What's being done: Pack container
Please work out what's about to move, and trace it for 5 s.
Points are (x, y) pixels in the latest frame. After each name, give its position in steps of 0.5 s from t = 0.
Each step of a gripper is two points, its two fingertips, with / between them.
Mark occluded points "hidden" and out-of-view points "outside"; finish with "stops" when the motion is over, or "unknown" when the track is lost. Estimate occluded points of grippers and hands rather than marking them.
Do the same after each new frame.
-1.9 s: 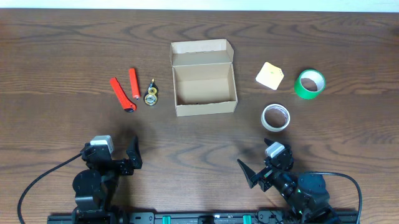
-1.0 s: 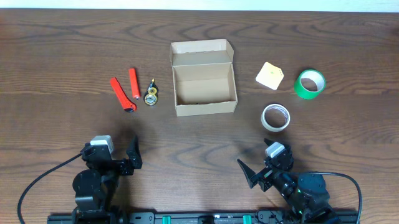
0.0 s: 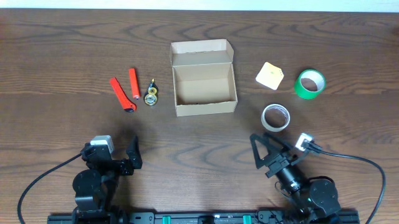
green tape roll: (310, 84) (310, 84) (310, 84) hidden hidden hidden (201, 77) (195, 82) (189, 88) stops
robot's right gripper: (254, 134)/(266, 132) (279, 79)/(309, 86) (291, 72)/(321, 74) (297, 81)/(302, 81) (284, 20)/(285, 20) (187, 51)/(187, 51) (188, 72)/(188, 72) (179, 79)/(180, 79) (177, 83)/(179, 82) (171, 85)/(183, 80) (212, 60)/(228, 57)

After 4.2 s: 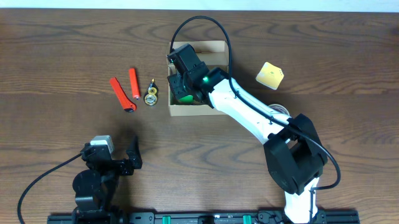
white tape roll: (276, 118) (276, 118) (276, 118) (276, 118) (276, 118) (276, 118) hidden hidden hidden hidden (190, 83)
robot's right gripper: (172, 84)/(185, 79) (174, 85)/(187, 80) (253, 59)/(270, 59) (264, 92)/(282, 94) (258, 108)/(273, 110) (260, 115)/(265, 115) (259, 79)/(259, 79) (191, 69)/(191, 69) (179, 84)/(179, 84) (173, 85)/(180, 83) (177, 91)/(187, 87)

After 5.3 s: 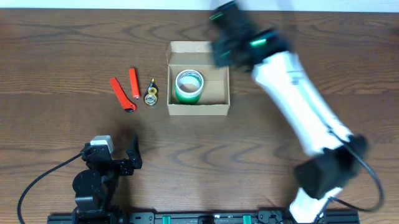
yellow notepad: hidden (270, 76) (270, 76) (270, 76) (269, 76) (269, 76) (268, 76) (253, 57) (209, 68) (189, 75) (191, 78)
robot's right gripper: (219, 51)/(235, 48) (268, 61)/(297, 61) (266, 64)/(292, 74) (260, 67)/(284, 78) (257, 69)/(281, 79) (258, 69)/(281, 79) (261, 70)/(279, 78) (248, 47)/(267, 53) (180, 65)/(201, 62) (179, 70)/(199, 69) (182, 75)/(202, 74)

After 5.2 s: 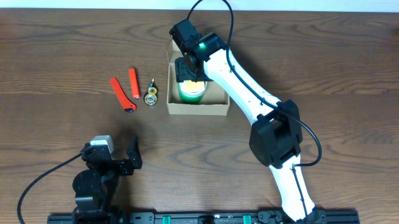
robot's left gripper: (106, 138)/(136, 137) (106, 138)/(136, 137) (106, 138)/(136, 137) (103, 139)/(133, 137) (102, 132)/(133, 131) (95, 78)/(129, 75) (106, 74)/(135, 70) (108, 72)/(137, 68) (108, 76)/(136, 72) (104, 75)/(133, 73) (120, 76)/(147, 76)
robot's right gripper: (183, 76)/(203, 75) (179, 76)/(205, 76) (178, 70)/(208, 69) (225, 66)/(255, 59) (255, 107)/(292, 93) (257, 115)/(294, 100) stops

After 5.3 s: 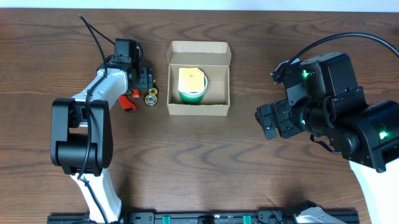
red stapler: (134, 83) (135, 83) (135, 83) (145, 70) (165, 64) (200, 78) (221, 86) hidden (212, 94) stops
robot's left gripper: (124, 79)/(147, 79) (128, 82)/(143, 81) (134, 83)/(137, 83) (132, 68)/(136, 68) (190, 65)/(194, 66) (220, 80)/(224, 80) (220, 75)/(223, 75) (209, 74)/(234, 74) (134, 70)/(161, 62) (121, 84)/(144, 76) (138, 91)/(159, 93)

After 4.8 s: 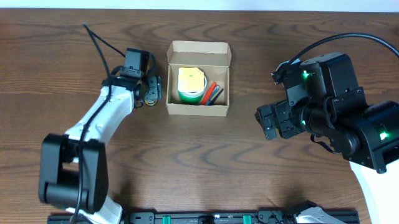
yellow and black correction tape dispenser: (151, 93) hidden hidden hidden hidden hidden (219, 97) stops
robot's left gripper: (134, 88)/(155, 88) (142, 92)/(162, 95) (146, 94)/(158, 96) (144, 94)/(155, 96) (163, 61)/(175, 61) (213, 78)/(224, 78) (204, 78)/(227, 79) (99, 88)/(127, 73) (104, 99)/(127, 86) (109, 102)/(128, 92) (115, 102)/(130, 94)

